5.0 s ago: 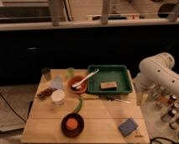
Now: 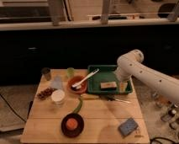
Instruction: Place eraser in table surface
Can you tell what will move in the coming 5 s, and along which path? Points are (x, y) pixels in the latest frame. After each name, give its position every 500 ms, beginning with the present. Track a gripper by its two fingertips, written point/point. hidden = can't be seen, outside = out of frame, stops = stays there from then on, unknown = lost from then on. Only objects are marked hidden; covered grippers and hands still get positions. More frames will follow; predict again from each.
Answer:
robot's right gripper: (120, 93)/(114, 76) (120, 91)/(113, 75) (119, 90)/(111, 74) (118, 89)/(110, 75) (118, 89)/(109, 75) (119, 89)/(108, 76) (119, 90)/(109, 77) (120, 91)/(109, 78) (120, 91)/(109, 79) (119, 91)/(108, 78) (116, 91)/(106, 79)

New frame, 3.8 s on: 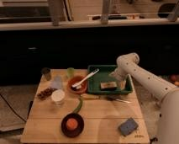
robot's right gripper: (120, 91)/(109, 78) (120, 91)/(109, 78) (117, 91)/(106, 78) (115, 92)/(104, 80) (113, 94)/(102, 82) (112, 94)/(102, 83) (109, 91)/(105, 87) (109, 86)/(108, 86) (111, 84)/(110, 83) (112, 83)/(111, 82) (112, 81)/(111, 81)

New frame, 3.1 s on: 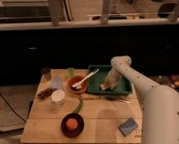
wooden block eraser: (108, 85) (109, 85) (110, 86) (111, 86) (112, 87) (113, 88) (114, 89) (113, 91) (113, 93) (112, 96) (111, 98)
robot's right gripper: (109, 90)/(106, 87) (109, 86)/(109, 85) (111, 83)/(110, 83) (112, 82)/(111, 81) (112, 81)/(112, 80) (114, 86)/(113, 85) (115, 90)/(114, 89) (114, 93)/(113, 92) (113, 96)/(112, 95) (111, 100)/(110, 99) (110, 103)/(109, 102)

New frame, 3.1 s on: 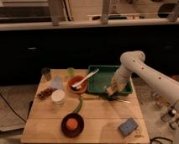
wooden block eraser: (114, 89) (113, 92) (112, 94) (112, 96) (111, 98) (110, 101) (110, 103) (109, 105) (108, 107) (108, 110) (107, 111)
robot's right gripper: (114, 90)/(113, 89) (114, 93)/(113, 93) (112, 96)/(111, 96) (111, 100)/(110, 99) (109, 103)/(108, 102) (108, 106)/(107, 106) (107, 108)/(106, 107) (107, 109)/(106, 108) (107, 109)/(106, 108) (107, 109)/(106, 109) (111, 112)/(102, 107)

